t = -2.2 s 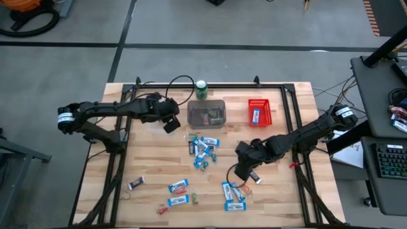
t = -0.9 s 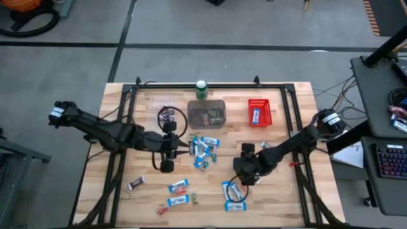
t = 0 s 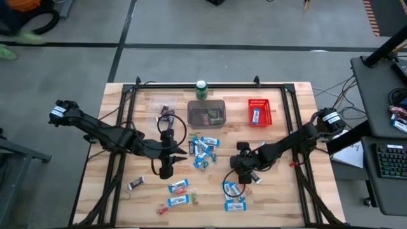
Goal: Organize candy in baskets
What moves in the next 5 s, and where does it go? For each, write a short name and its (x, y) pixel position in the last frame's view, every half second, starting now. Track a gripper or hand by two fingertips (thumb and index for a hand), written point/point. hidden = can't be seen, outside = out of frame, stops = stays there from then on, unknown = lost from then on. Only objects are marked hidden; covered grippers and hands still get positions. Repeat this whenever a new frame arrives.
small brown chocolate bar: (136, 183) (136, 183) (136, 183) (136, 183) (136, 183) (136, 183) hidden hidden hidden (146, 177) hidden
passerby's hand: outside outside (65, 1)/(62, 3) (92, 2)/(89, 6) (148, 4)/(145, 8) (203, 7)/(199, 13) (247, 7)/(244, 13) (300, 6)/(295, 11) (368, 1)/(364, 4) outside outside
robot's left gripper: (186, 154)/(186, 158) (187, 167)/(186, 171) (186, 165)/(185, 169) (186, 163)/(186, 166) (174, 164)/(175, 167) (151, 170)/(153, 176) (138, 174)/(142, 182) (138, 178)/(141, 184) (143, 180)/(143, 181) (165, 161)/(165, 161) (161, 114)/(161, 114)
robot's right gripper: (234, 164)/(234, 164) (217, 142)/(217, 142) (213, 111)/(214, 111) (213, 113)/(216, 108) (211, 122)/(214, 114) (212, 131)/(214, 123) (213, 132)/(215, 124) (213, 133)/(215, 125) (213, 133)/(215, 125) (217, 138)/(218, 130) (219, 150)/(220, 142)

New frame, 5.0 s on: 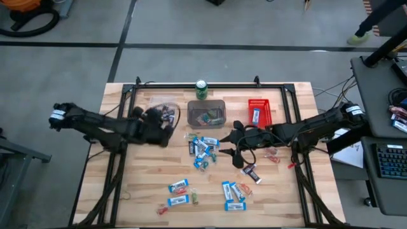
robot's left gripper: (161, 114)/(161, 114) (158, 111)/(158, 111) (157, 111)/(160, 114) (176, 130)/(177, 134) (185, 140)/(185, 143) stops
robot's right gripper: (219, 151)/(220, 143) (221, 156)/(221, 148) (230, 158)/(233, 152) (260, 151)/(266, 146) (268, 150)/(274, 146) (267, 152)/(273, 147) (267, 151)/(271, 148) (266, 149)/(266, 149) (264, 149)/(264, 149) (264, 153)/(269, 148) (263, 153)/(265, 151)

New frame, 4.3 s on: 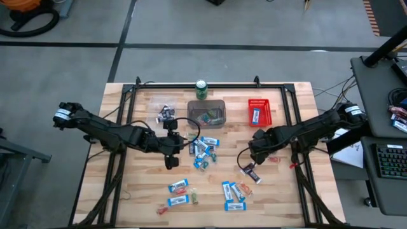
red wrapped hard candy: (270, 155) hidden hidden hidden (213, 117) stops
robot's left gripper: (187, 140)/(187, 143) (187, 140)/(187, 143) (187, 140)/(188, 143) (190, 149)/(191, 152) (191, 150)/(191, 153) (191, 145)/(192, 151) (195, 148)/(196, 154) (197, 142)/(198, 148) (197, 141)/(198, 147) stops
robot's right gripper: (263, 152)/(266, 148) (263, 154)/(267, 149) (261, 152)/(261, 151) (224, 126)/(224, 126) (212, 112)/(213, 111) (210, 113)/(215, 109) (206, 128)/(209, 122) (205, 140)/(207, 134) (205, 141)/(208, 134) (206, 142)/(208, 135) (206, 146)/(208, 139)

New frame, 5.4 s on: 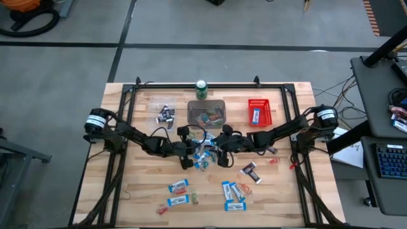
robot's left gripper: (200, 144)/(200, 144) (202, 148)/(202, 148) (203, 150)/(203, 150) (203, 152)/(203, 152) (202, 153)/(202, 153) (193, 153)/(193, 153) (193, 157)/(193, 157) (192, 159)/(192, 159) stops
robot's right gripper: (209, 150)/(210, 142) (206, 150)/(208, 142) (207, 151)/(207, 146) (207, 149)/(207, 144) (206, 147)/(206, 147) (205, 145)/(205, 145) (202, 148)/(203, 143) (202, 148)/(203, 140) (200, 149)/(201, 143) (199, 147)/(200, 144) (199, 147)/(199, 146)

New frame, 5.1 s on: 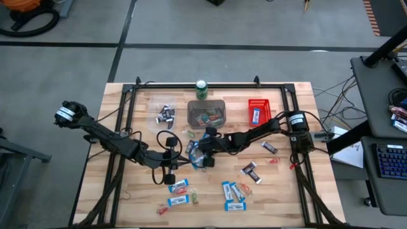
blue and white candy bar: (203, 141) (207, 138) hidden hidden (261, 116) hidden (261, 116) stops
robot's left gripper: (191, 162)/(191, 162) (190, 162)/(190, 162) (190, 162)/(190, 162) (191, 162)/(191, 162) (191, 162)/(191, 162) (190, 162)/(190, 162) (190, 162)/(190, 162) (176, 179)/(176, 179) (175, 184)/(175, 184) (177, 179)/(177, 185) (177, 179)/(177, 185)
robot's right gripper: (198, 148)/(198, 147) (203, 144)/(203, 143) (232, 123)/(232, 123) (258, 110)/(261, 109) (249, 111)/(256, 107) (224, 125)/(227, 119) (224, 140)/(226, 132) (229, 149)/(231, 142) stops

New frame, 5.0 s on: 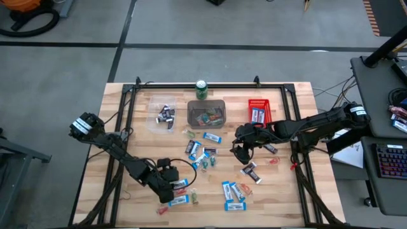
blue and white candy bar: (178, 184) (177, 178) (175, 170) (175, 171) (176, 168) (176, 160) (181, 153) (186, 149) (187, 149) (190, 147) (199, 141)
robot's left gripper: (177, 179)/(177, 185) (175, 179)/(175, 180) (174, 170)/(174, 170) (173, 170)/(174, 174) (172, 170)/(173, 175) (175, 167)/(175, 168) (183, 148)/(184, 149) (187, 148)/(187, 149) (188, 148)/(188, 150) (187, 148)/(189, 151) (187, 147)/(190, 153)
robot's right gripper: (231, 151)/(233, 144) (231, 150)/(233, 143) (230, 147)/(233, 140) (230, 147)/(232, 140) (229, 147)/(232, 140) (226, 147)/(228, 139) (202, 149)/(204, 142) (191, 150)/(194, 143) (188, 148)/(190, 145) (190, 146)/(190, 145) (205, 134)/(206, 133)

